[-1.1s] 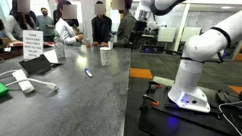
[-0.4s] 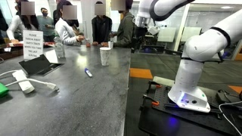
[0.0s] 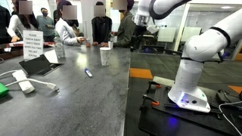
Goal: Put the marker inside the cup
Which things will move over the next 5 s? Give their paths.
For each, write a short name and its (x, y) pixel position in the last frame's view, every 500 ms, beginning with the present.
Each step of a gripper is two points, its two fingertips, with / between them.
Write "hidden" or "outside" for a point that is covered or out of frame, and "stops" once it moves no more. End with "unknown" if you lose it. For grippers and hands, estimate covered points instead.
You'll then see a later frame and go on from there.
blue and white marker: (88, 73) (88, 73) (88, 73) (88, 73) (87, 72) (89, 66) (92, 55) (100, 48) (110, 41) stops
gripper: (136, 48)/(131, 51) (126, 51)/(119, 54) (108, 59)/(98, 62) (97, 70)/(86, 73) (91, 74)/(83, 77) (89, 73)/(86, 73) (90, 59)/(87, 60) (107, 49)/(104, 49) (116, 41)/(114, 42) (119, 38)/(118, 39) (114, 36)/(114, 38)

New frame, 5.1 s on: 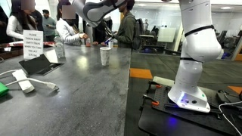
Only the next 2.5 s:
blue and white marker: (110, 40) (108, 43) (107, 46) (106, 56) hidden hidden
gripper: (113, 36)/(114, 38) (111, 39)/(112, 40) (108, 43)/(110, 44) (107, 41)/(110, 44) (105, 36)/(109, 41) (111, 34)/(111, 38)

